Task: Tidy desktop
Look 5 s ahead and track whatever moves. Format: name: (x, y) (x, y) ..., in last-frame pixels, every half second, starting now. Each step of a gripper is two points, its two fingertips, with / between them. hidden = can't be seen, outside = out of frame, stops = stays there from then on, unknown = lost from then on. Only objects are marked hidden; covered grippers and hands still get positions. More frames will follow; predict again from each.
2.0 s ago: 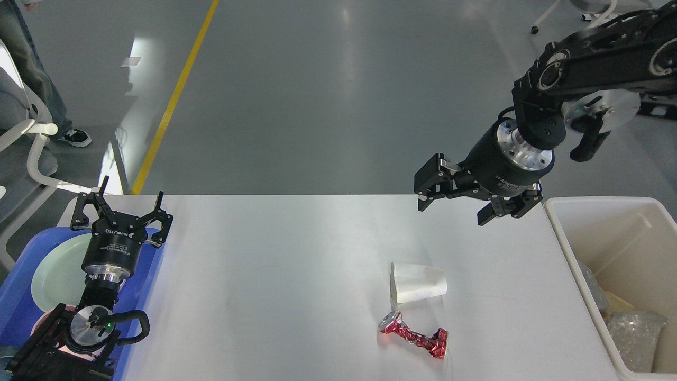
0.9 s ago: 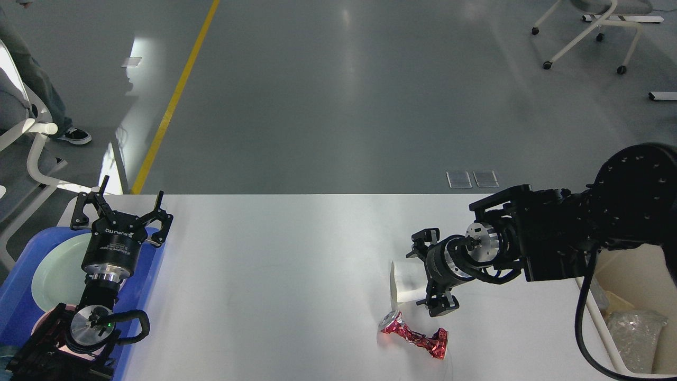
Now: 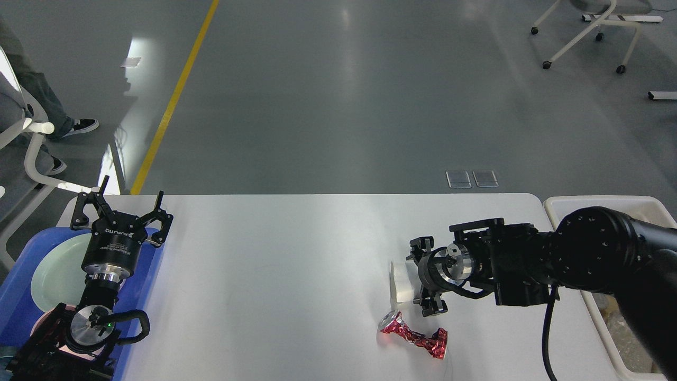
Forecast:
white paper cup: (418, 284) (412, 282) (410, 275) (446, 243) (475, 241) (505, 217) (603, 204) (650, 261) (652, 287) (650, 298) hidden
robot's right gripper: (414, 261)/(420, 296) (413, 280)/(413, 280) (416, 276)/(416, 276) (452, 238)/(452, 238) (474, 244)/(474, 244) (495, 224)/(495, 224) (622, 197)/(622, 197) (669, 260)/(669, 260) (640, 307)/(640, 307) (629, 295)/(667, 331) (625, 292)/(663, 326)

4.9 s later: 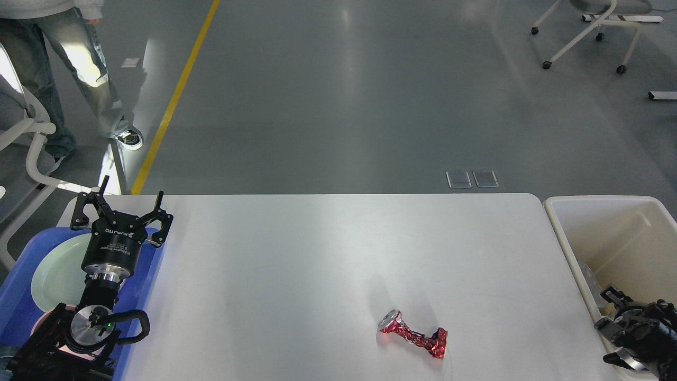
crushed red can: (414, 334) (414, 334) (414, 334) (414, 334) (414, 334) (414, 334) (414, 334) (414, 334) (414, 334) (420, 326) (439, 296)
robot's right gripper: (625, 292)/(663, 327) (615, 246)/(657, 273) (575, 167)/(631, 174) (508, 176)/(572, 166) (498, 196)/(563, 187) (457, 210)/(511, 192) (407, 288)/(443, 261) (398, 341)/(424, 313) (402, 344)/(416, 327) (420, 338)/(420, 338) (432, 300)/(432, 300)

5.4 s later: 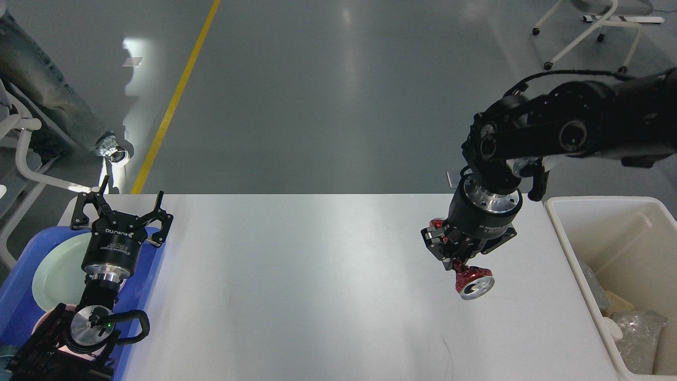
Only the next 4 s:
crushed red can: (461, 260) (524, 235) (545, 224) (626, 222) (663, 277) (657, 294) (658, 300) hidden hidden
robot's right gripper: (450, 267)/(450, 267) (513, 229)/(513, 229) (525, 219)/(525, 219) (646, 211)/(646, 211) (671, 271)/(671, 271) (653, 299)/(653, 299) (639, 284)/outside (653, 251)/outside (630, 162)/(606, 200)

